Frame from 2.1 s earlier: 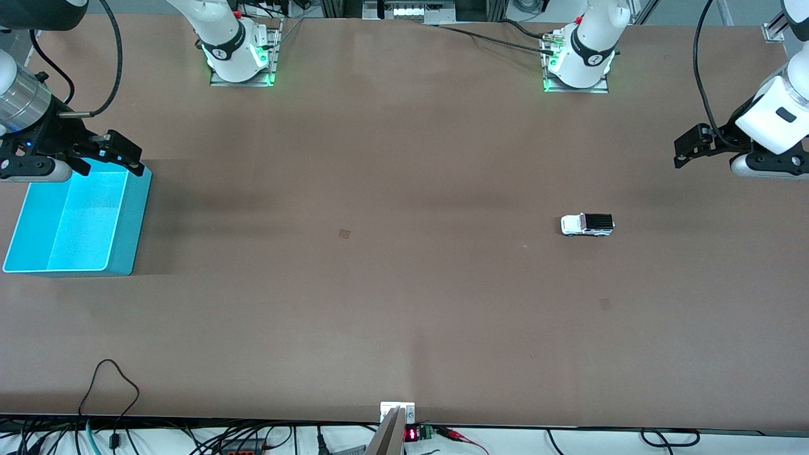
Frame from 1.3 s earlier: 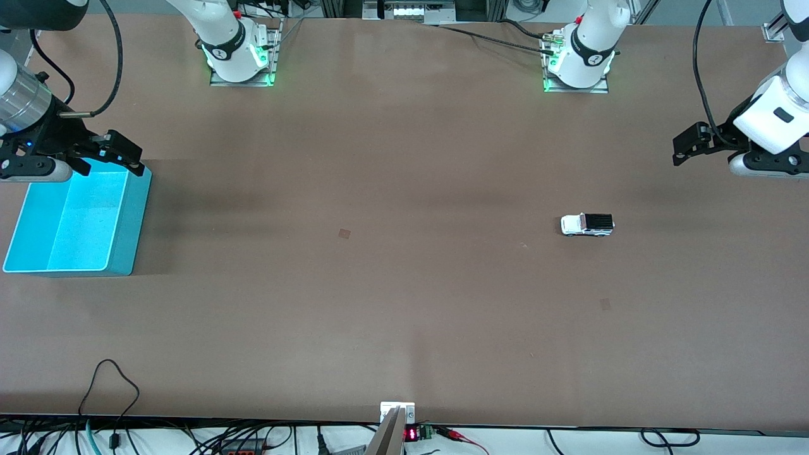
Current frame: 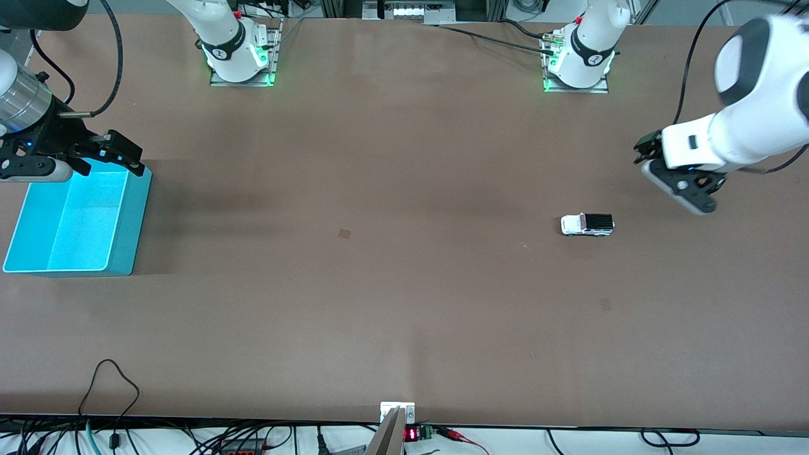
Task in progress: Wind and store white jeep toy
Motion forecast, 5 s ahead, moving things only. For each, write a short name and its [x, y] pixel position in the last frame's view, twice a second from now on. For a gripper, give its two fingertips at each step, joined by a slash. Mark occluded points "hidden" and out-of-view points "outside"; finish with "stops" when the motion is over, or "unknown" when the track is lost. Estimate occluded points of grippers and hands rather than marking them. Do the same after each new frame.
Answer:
white jeep toy: [588, 224] [588, 224] [588, 224] [588, 224] [588, 227] [589, 227] [616, 227] [645, 227] [654, 227] [641, 227] [603, 227]
robot's left gripper: [640, 159]/[675, 186] [614, 185]/[638, 216] [597, 205]/[610, 235] [589, 212]/[597, 241] [589, 219]/[592, 235] [589, 219]/[592, 235] [614, 219]/[617, 235] [651, 219]/[654, 236] [657, 218]/[661, 236] [666, 211]/[672, 243] [683, 204]/[693, 239]

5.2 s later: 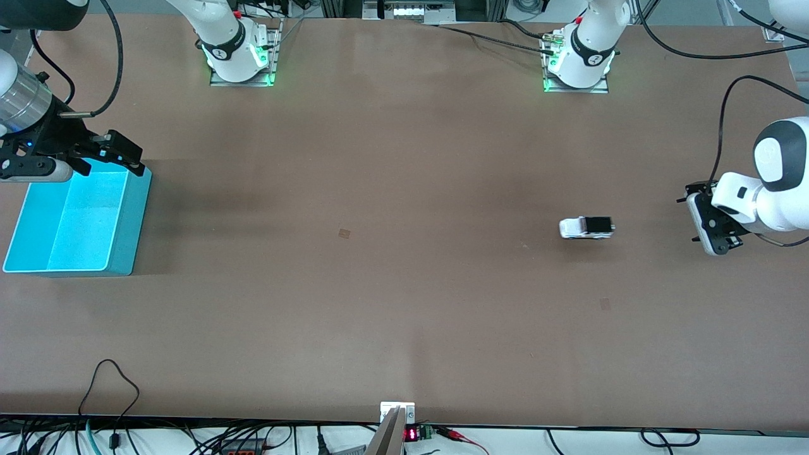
white jeep toy: [587, 227] [518, 227] [449, 227] [375, 227] [307, 227] [259, 227] [241, 227] stops
robot's left gripper: [680, 201]/[694, 236] [660, 196]/[689, 225] [640, 188]/[688, 194] [667, 164]/[718, 163] [668, 169]/[718, 171] [669, 164]/[719, 165] [674, 164]/[725, 165] [672, 163]/[722, 165] [661, 161]/[712, 165] stops
robot's right gripper: [91, 171]/[140, 171] [91, 171]/[140, 171] [91, 171]/[140, 171] [91, 171]/[140, 171] [91, 171]/[140, 171] [91, 171]/[140, 171] [108, 178]/[154, 162] [161, 205]/[189, 173] [210, 226]/[226, 193] [226, 242]/[240, 211] [231, 246]/[244, 216]

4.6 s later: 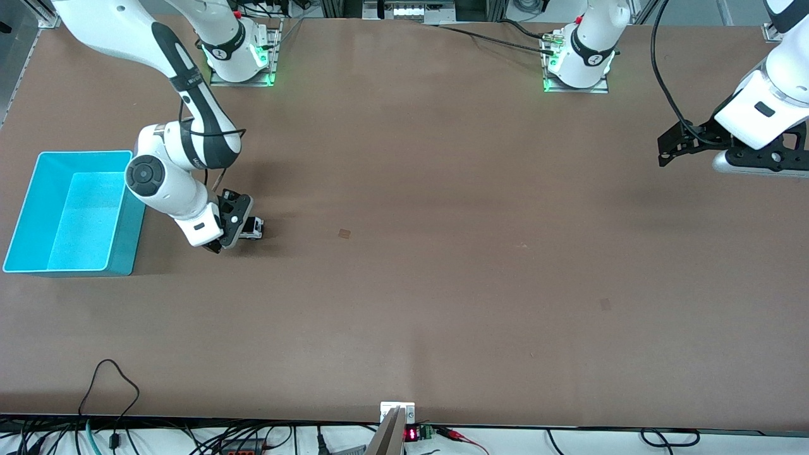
white jeep toy: [239, 227] [236, 231] [234, 234] [215, 240] [164, 234] [135, 224] [117, 214] [99, 204] stops
robot's right gripper: [227, 244]/[241, 213] [231, 246]/[244, 217] [232, 241]/[238, 225] [213, 252]/[221, 236] [157, 242]/[174, 231] [98, 216]/[117, 213] [69, 201]/[88, 200] [82, 208]/[100, 208] [85, 208]/[103, 208] [66, 213]/[102, 210] [60, 219]/[100, 209]

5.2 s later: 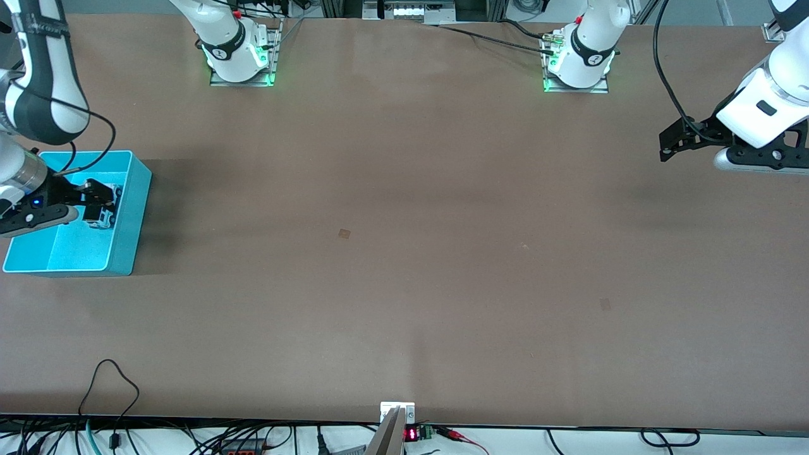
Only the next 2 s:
robot's right gripper: [71, 220]/[112, 209] [95, 206]/[139, 197] [74, 182]/[122, 174] [61, 183]/[111, 173] [74, 177]/[123, 175]

